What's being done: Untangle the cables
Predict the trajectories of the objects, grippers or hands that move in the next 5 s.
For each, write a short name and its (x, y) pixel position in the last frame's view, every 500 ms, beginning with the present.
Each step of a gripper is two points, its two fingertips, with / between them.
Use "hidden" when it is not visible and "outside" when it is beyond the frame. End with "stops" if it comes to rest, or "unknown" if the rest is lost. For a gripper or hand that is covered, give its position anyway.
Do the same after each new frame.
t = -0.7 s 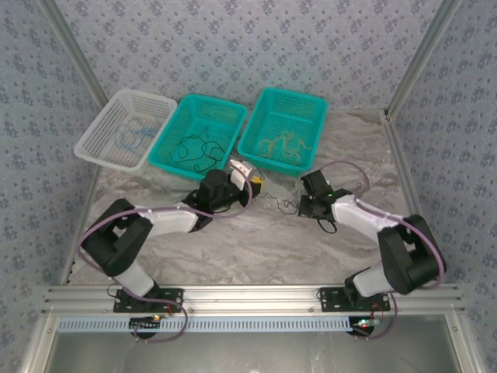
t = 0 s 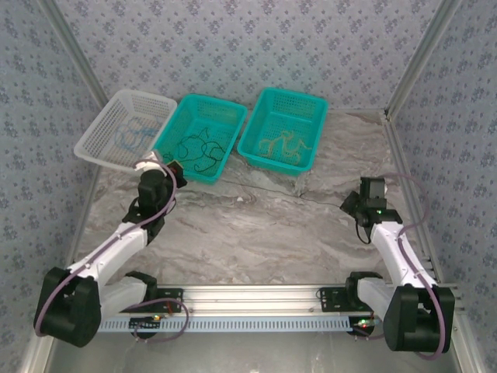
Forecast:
thin black cable: (262, 189) (252, 188) (242, 187) (218, 182) (196, 155) (195, 153) (194, 151) (196, 150) (198, 149) (201, 147) (204, 145)
robot's left gripper: (175, 163)/(175, 163) (141, 166)/(141, 166) (159, 152)/(159, 152) (158, 139)/(158, 139) (144, 128)/(144, 128) (152, 121)/(152, 121) (164, 112)/(164, 112) (195, 113)/(198, 114) (202, 125)/(206, 125) (190, 130)/(214, 130) (159, 156)/(187, 155)
robot's right gripper: (353, 204)/(353, 204) (354, 205)/(355, 205) (327, 190)/(328, 191) (275, 152)/(275, 152) (246, 106)/(247, 106) (224, 113)/(232, 113) (249, 121)/(274, 122) (328, 149)/(353, 160) (336, 153)/(361, 166) (341, 162)/(366, 175) (348, 169)/(373, 183)

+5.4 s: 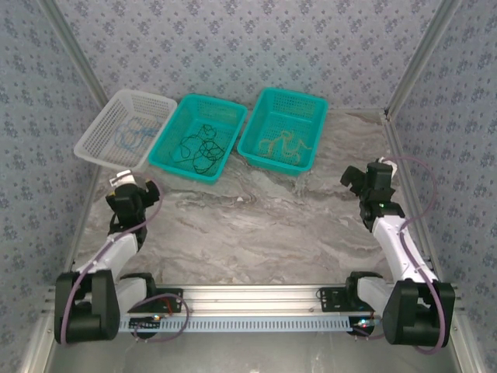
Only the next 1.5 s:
robot's left gripper: (120, 192)/(147, 182) (135, 185)/(161, 179) stops
robot's right gripper: (352, 173)/(378, 187) (348, 175)/(375, 184) (341, 177)/(368, 182) (337, 178)/(363, 181)

